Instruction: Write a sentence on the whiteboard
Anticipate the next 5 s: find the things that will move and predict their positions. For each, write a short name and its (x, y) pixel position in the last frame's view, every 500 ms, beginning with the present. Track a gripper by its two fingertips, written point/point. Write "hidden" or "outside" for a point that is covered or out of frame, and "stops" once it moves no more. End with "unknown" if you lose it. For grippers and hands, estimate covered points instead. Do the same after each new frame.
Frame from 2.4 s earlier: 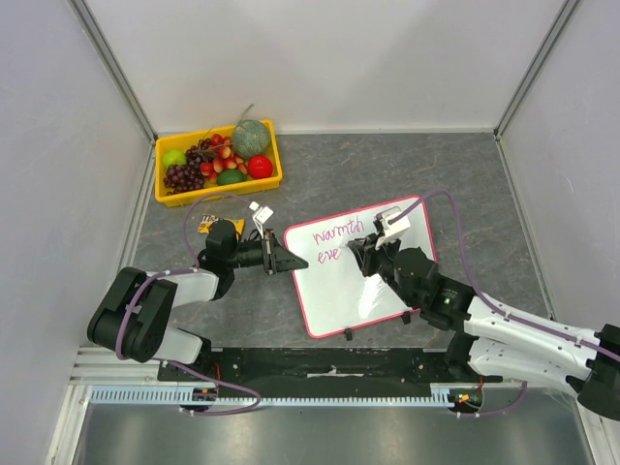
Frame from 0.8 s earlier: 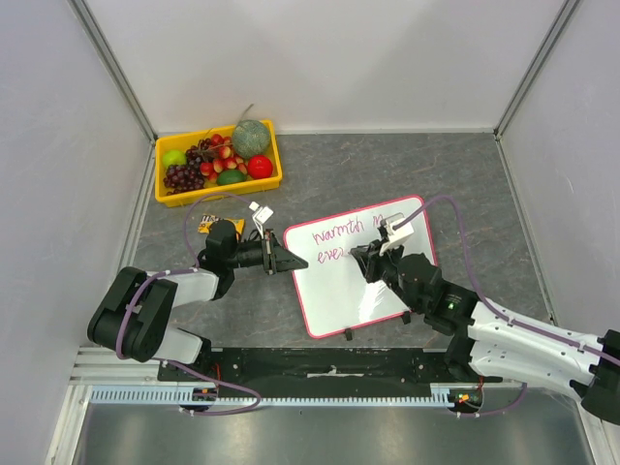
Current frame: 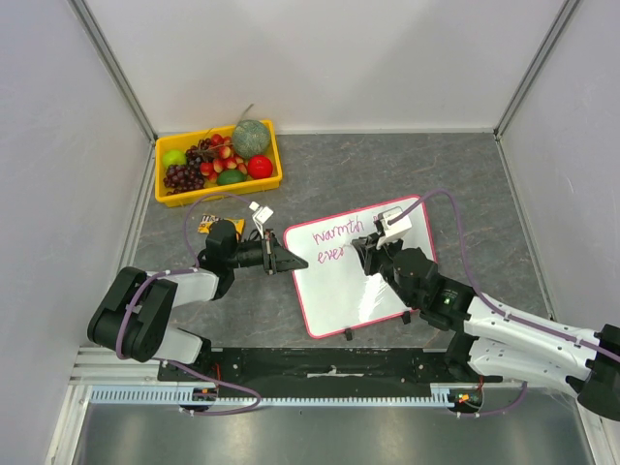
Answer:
white marker with magenta cap: (356, 242) (359, 243) (360, 240) (359, 243) (362, 244) (365, 245) (365, 243) (365, 246) (364, 253) (362, 260) (367, 243)
robot's right gripper: (356, 239)/(359, 237) (359, 240)/(362, 239) (359, 237)/(362, 236) (358, 239)/(362, 238) (363, 244)/(366, 243) (364, 243)/(367, 242) (364, 238)/(368, 237) (365, 241)/(369, 240) (364, 250)/(367, 249) (360, 259)/(363, 258) (355, 247)/(357, 245)

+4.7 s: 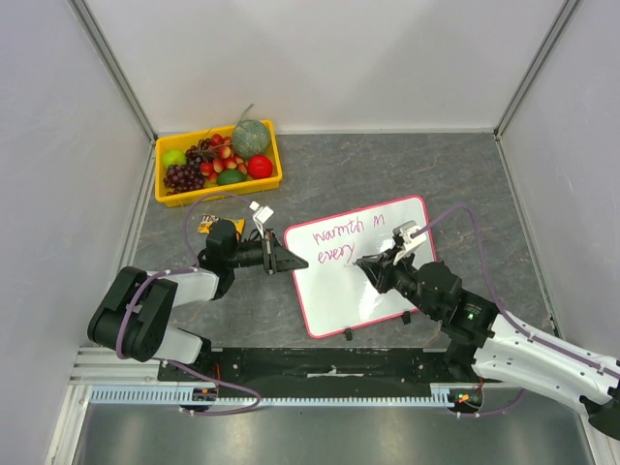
white marker with magenta cap: (361, 262) (369, 235) (378, 229) (380, 229) (382, 230) (382, 233) (383, 236) (384, 239) (386, 235) (390, 237) (390, 240)
robot's right gripper: (359, 259)/(362, 257) (367, 232)/(369, 231) (376, 226)/(379, 225) (379, 226)/(382, 224) (381, 228)/(384, 226) (384, 237)/(387, 236) (384, 242)/(387, 241) (382, 236)/(385, 235) (385, 232)/(388, 231) (389, 235)/(392, 234) (390, 240)/(393, 239)

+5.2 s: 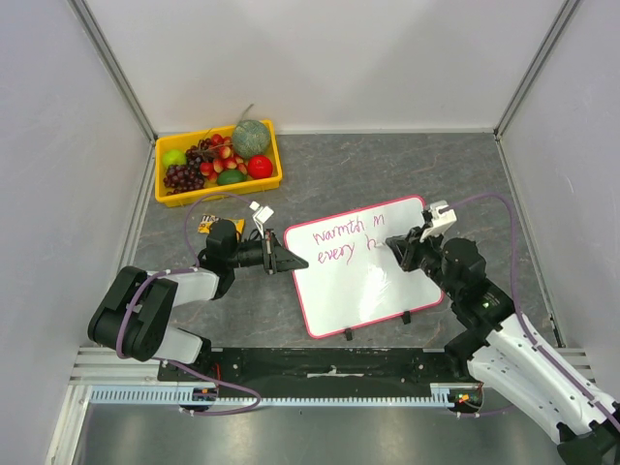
white marker with magenta cap: (390, 241) (391, 231) (390, 232) (392, 234) (393, 237) (394, 237) (395, 232) (396, 234) (397, 237) (401, 237) (401, 231)
robot's right gripper: (389, 239)/(392, 238) (391, 228)/(395, 227) (391, 230)/(394, 229) (391, 235)/(394, 234) (392, 238)/(396, 237) (395, 232)/(399, 231) (395, 227)/(398, 227) (396, 232)/(399, 231) (397, 236)/(400, 235) (401, 235)/(404, 234) (402, 227)/(405, 226)

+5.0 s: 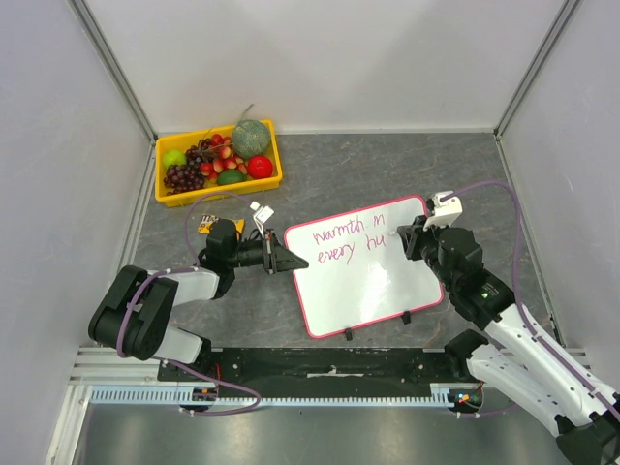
white marker with magenta cap: (401, 231) (400, 230) (398, 233) (400, 235) (401, 231) (403, 235) (403, 242) (402, 243) (397, 244) (404, 240) (410, 237)
robot's right gripper: (402, 227)/(405, 226) (401, 225)/(404, 224) (398, 232)/(402, 231) (401, 233)/(404, 233) (402, 227)/(405, 227) (403, 232)/(406, 232) (403, 239)/(406, 239) (401, 242)/(404, 241) (396, 242)/(399, 241) (401, 236)/(405, 235) (411, 233)/(414, 233)

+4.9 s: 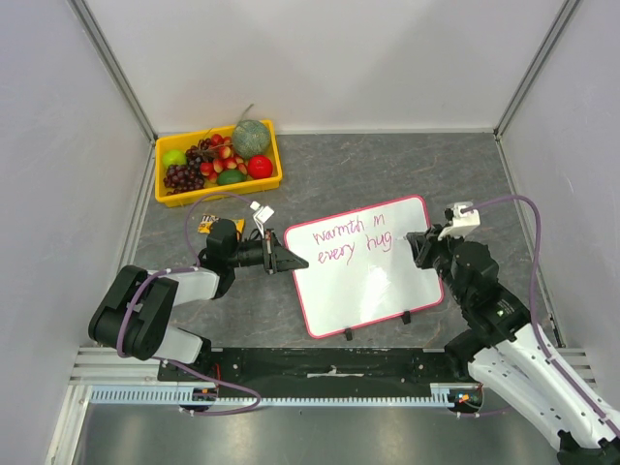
white marker with magenta cap: (411, 236) (409, 238) (411, 239) (413, 236) (401, 254) (389, 272) (385, 278) (385, 295) (389, 316) (390, 323) (390, 323)
robot's left gripper: (307, 263)/(307, 263) (307, 264)/(307, 264) (307, 264)/(307, 264) (307, 264)/(307, 264) (307, 263)/(307, 263) (295, 261)/(305, 270) (272, 245)/(290, 254) (263, 230)/(284, 236) (265, 229)/(285, 235) (268, 231)/(288, 237) (256, 231)/(281, 232)
robot's right gripper: (410, 234)/(414, 233) (408, 235)/(411, 235) (411, 236)/(414, 235) (414, 232)/(418, 231) (399, 245)/(403, 245) (384, 271)/(387, 271) (380, 276)/(382, 275) (379, 301)/(381, 301) (384, 325)/(395, 329) (383, 306)/(409, 314) (384, 265)/(413, 266)

